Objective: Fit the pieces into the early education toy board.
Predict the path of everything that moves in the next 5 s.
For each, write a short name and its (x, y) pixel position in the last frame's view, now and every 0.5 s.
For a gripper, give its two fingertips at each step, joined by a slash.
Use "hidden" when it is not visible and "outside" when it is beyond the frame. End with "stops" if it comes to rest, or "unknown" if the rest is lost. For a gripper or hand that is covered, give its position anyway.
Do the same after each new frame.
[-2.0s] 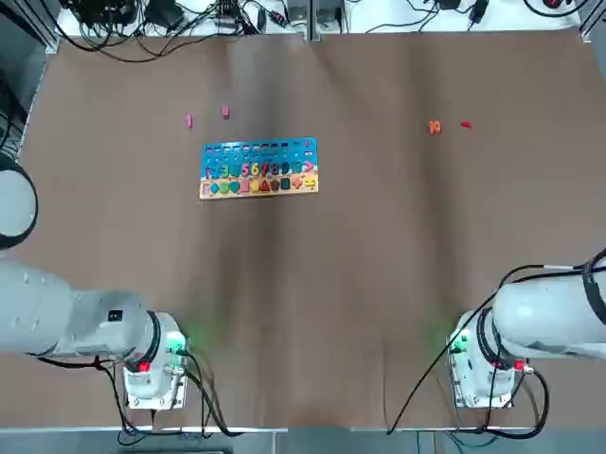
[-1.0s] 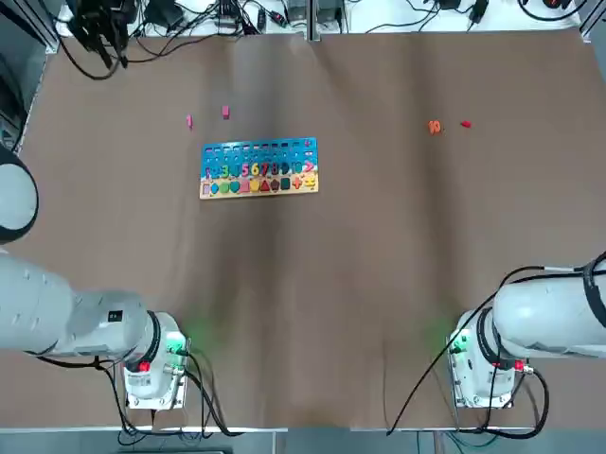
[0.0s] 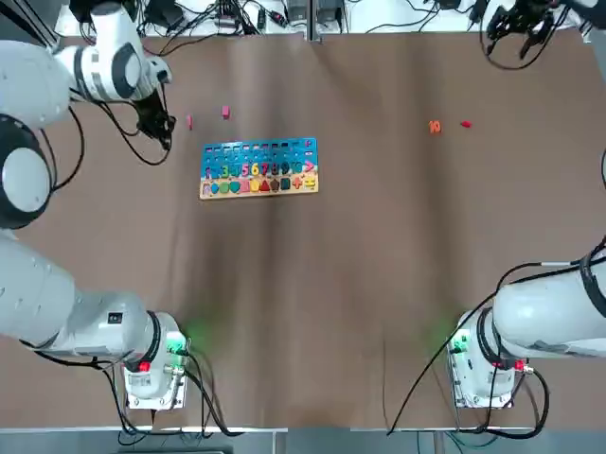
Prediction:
blue number and shape puzzle board: (259, 167) (259, 167) (259, 167) (261, 167) (267, 166) (280, 165) (292, 162) (305, 160) (321, 159) (338, 159) (347, 155)
left gripper: (165, 148)/(169, 148) (176, 158)/(180, 157) (186, 168)/(191, 167) (196, 176)/(201, 175) (204, 174)/(208, 173) (218, 171)/(223, 170) (229, 167)/(234, 166) (242, 166)/(247, 165) (259, 166)/(264, 165) (276, 168)/(281, 167) (285, 163)/(289, 162)
right gripper: (489, 53)/(521, 58) (471, 73)/(500, 77) (453, 93)/(480, 96) (438, 108)/(463, 111) (437, 105)/(461, 107) (430, 115)/(454, 117) (425, 118)/(445, 119) (426, 125)/(444, 126) stops

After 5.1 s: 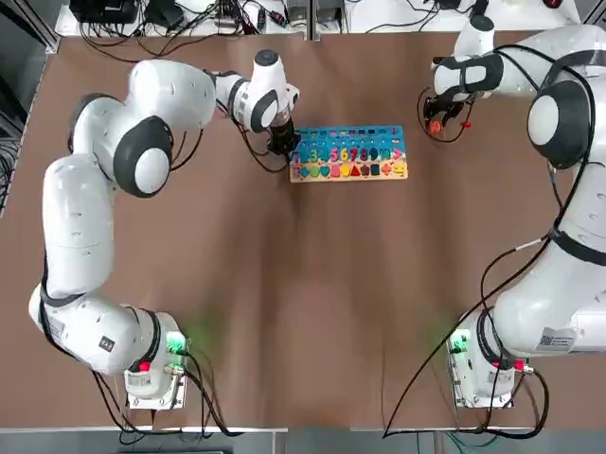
left gripper: (286, 162)/(291, 161) (288, 159)/(293, 157) (268, 146)/(276, 143) (230, 113)/(244, 109) (203, 101)/(218, 98) (196, 98)/(211, 96) (201, 102)/(217, 99) (206, 105)/(223, 103) (212, 107)/(228, 105) (217, 107)/(233, 105) (219, 112)/(235, 111)

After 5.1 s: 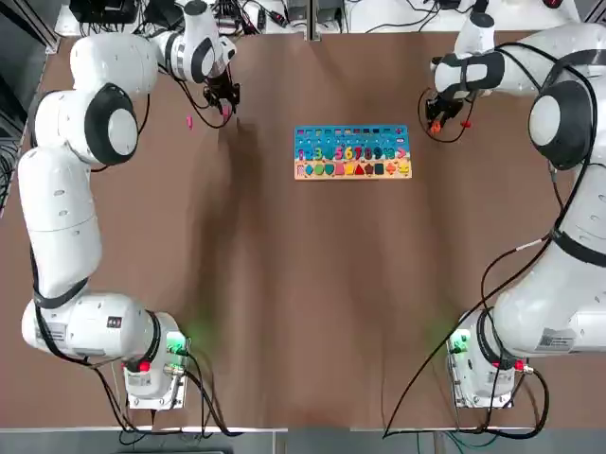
orange number 10 piece: (435, 127) (435, 127) (433, 127) (432, 127) (429, 120) (421, 124) (412, 131) (403, 139) (394, 146) stops
pink rectangular block: (225, 112) (225, 112) (225, 112) (225, 112) (225, 112) (225, 111) (225, 110) (225, 109) (225, 109) (243, 109) (261, 115)
left gripper: (220, 113)/(236, 112) (218, 115)/(233, 113) (218, 117)/(233, 115) (219, 118)/(233, 116) (219, 118)/(232, 116) (219, 117)/(230, 115) (220, 115)/(230, 113) (221, 113)/(230, 111) (222, 111)/(230, 110) (239, 111)/(247, 110) (258, 117)/(266, 116)
right gripper: (429, 127)/(441, 127) (429, 127)/(441, 127) (428, 127)/(440, 127) (426, 127)/(439, 127) (424, 119)/(436, 120) (416, 123)/(428, 124) (406, 131)/(419, 131) (397, 138)/(409, 139) (388, 145)/(400, 146) stops

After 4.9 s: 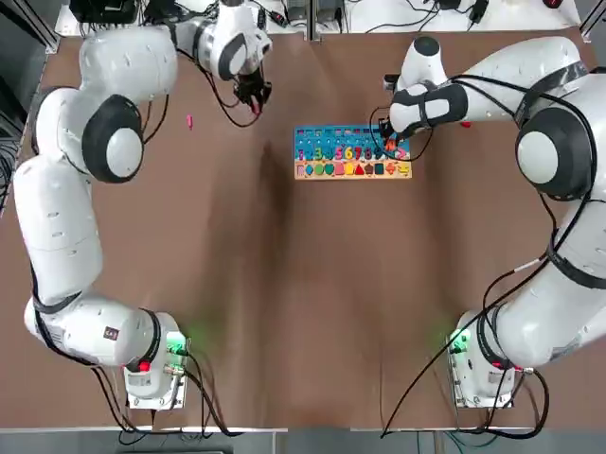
pink rectangular block: (257, 109) (280, 138) (288, 157) (295, 162) (299, 162) stops
left gripper: (253, 111)/(261, 110) (276, 141)/(285, 140) (285, 159)/(293, 158) (291, 164)/(300, 163) (295, 164)/(304, 163) (296, 166)/(306, 165) stops
right gripper: (384, 143)/(397, 144) (385, 149)/(398, 150) stops

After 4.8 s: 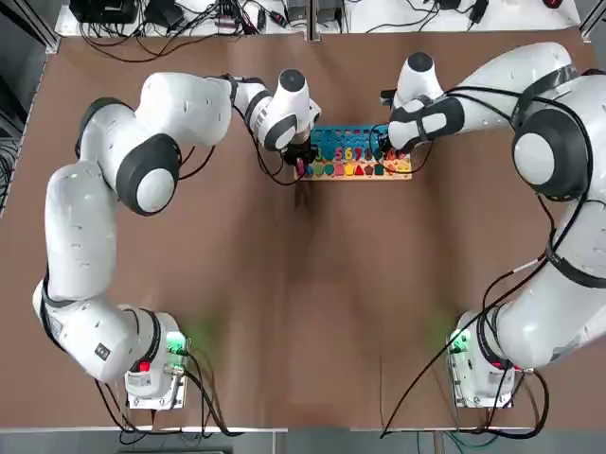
right gripper: (383, 153)/(398, 154) (383, 148)/(399, 149) (396, 133)/(418, 135) (419, 121)/(444, 124) (437, 110)/(461, 114) (447, 111)/(468, 115) (455, 118)/(474, 122) (457, 128)/(476, 131) (458, 121)/(475, 124) stops

